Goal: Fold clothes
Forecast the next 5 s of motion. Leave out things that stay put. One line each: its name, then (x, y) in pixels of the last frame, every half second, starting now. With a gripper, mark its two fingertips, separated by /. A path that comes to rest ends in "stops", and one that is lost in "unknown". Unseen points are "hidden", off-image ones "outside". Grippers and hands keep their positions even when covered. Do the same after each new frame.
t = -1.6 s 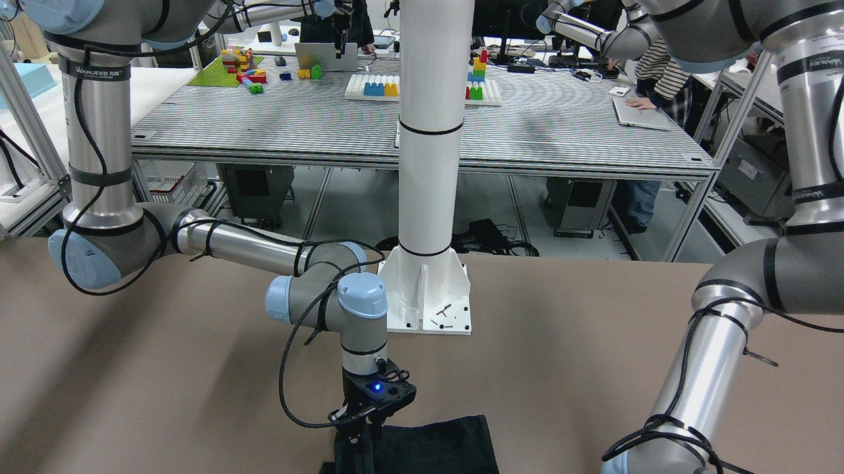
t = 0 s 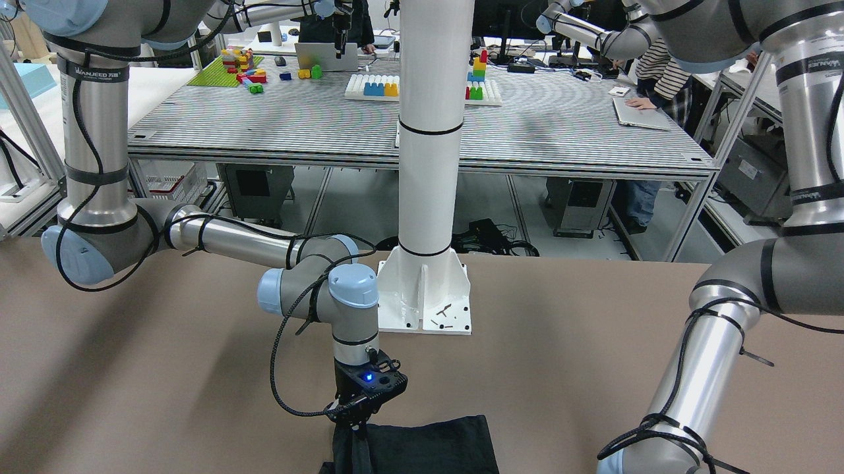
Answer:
black garment: (413, 450) (406, 447) (398, 444) (392, 442) (385, 442) (379, 442) (373, 442) stops
left gripper: (353, 429)/(360, 428) (332, 430)/(355, 422) (310, 431)/(350, 417) outside outside outside outside outside outside outside outside

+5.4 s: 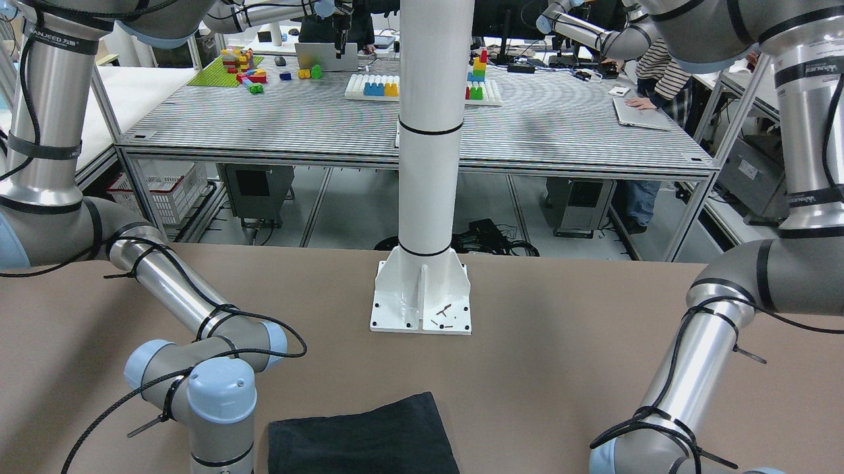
black garment: (367, 442) (367, 442) (363, 441) (358, 440) (353, 438) (348, 435) stops

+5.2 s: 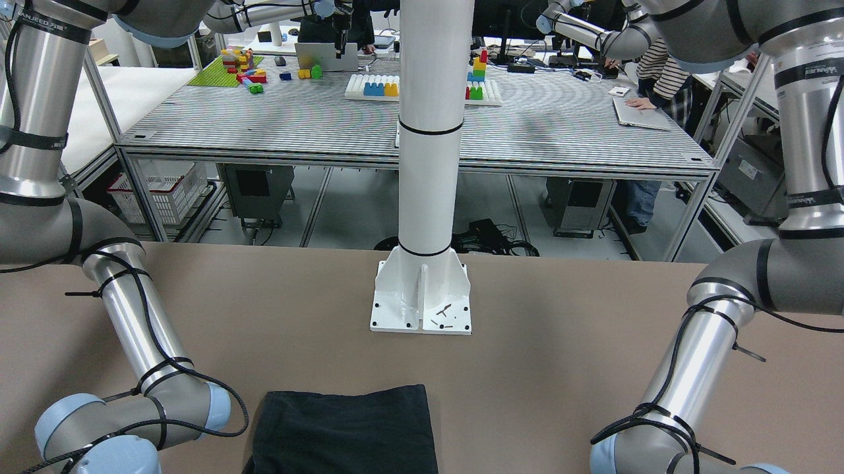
black garment: (346, 433) (346, 433) (346, 433) (346, 433) (346, 433) (359, 433) (378, 432) (392, 432) (399, 431) (405, 431) (409, 431)

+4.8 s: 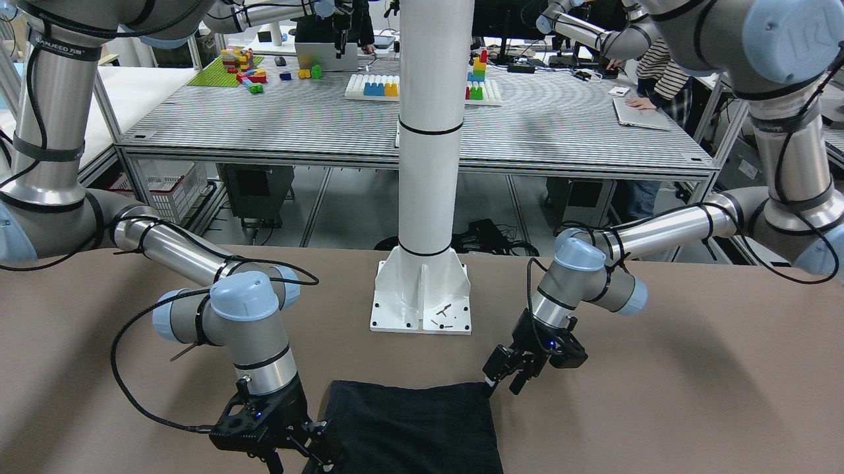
left gripper: (280, 473)/(330, 470) (280, 473)/(330, 468) (281, 473)/(331, 466) (281, 473)/(331, 466) (295, 465)/(341, 470) (306, 446)/(346, 455) (317, 437)/(346, 447) (327, 439)/(341, 446) (333, 432)/(343, 437) (340, 424)/(347, 425) (344, 401)/(351, 400)
right gripper: (487, 390)/(513, 392) (478, 392)/(502, 394) (469, 394)/(491, 397) (467, 399)/(477, 402) (469, 393)/(475, 395) (470, 392)/(475, 395) (470, 392)/(475, 395) (470, 392)/(475, 395) (469, 391)/(474, 394) (467, 390)/(473, 393) (469, 377)/(474, 380)

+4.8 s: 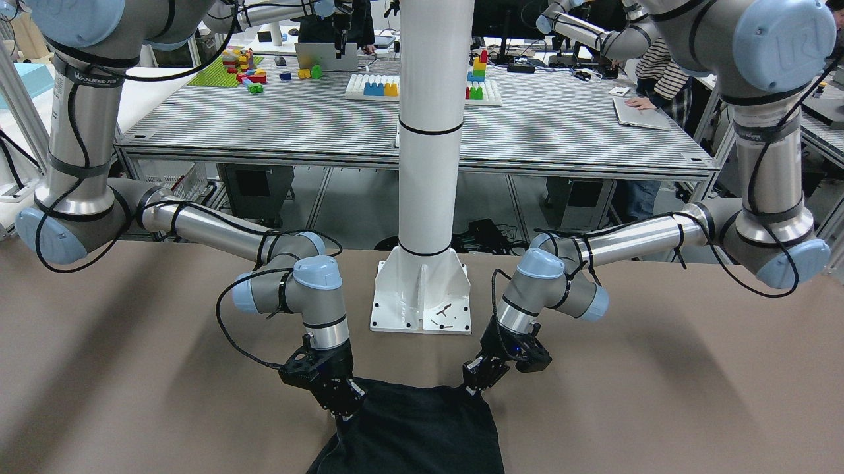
black garment: (413, 432) (412, 414) (410, 396) (404, 414) (396, 439) (389, 463) (394, 468) (400, 470) stops
left gripper: (343, 419)/(350, 419) (346, 379)/(353, 378) (349, 339)/(356, 338) outside outside outside outside outside outside outside outside
right gripper: (467, 390)/(472, 392) (471, 362)/(476, 365) (475, 335)/(481, 337) outside outside outside outside outside outside outside outside

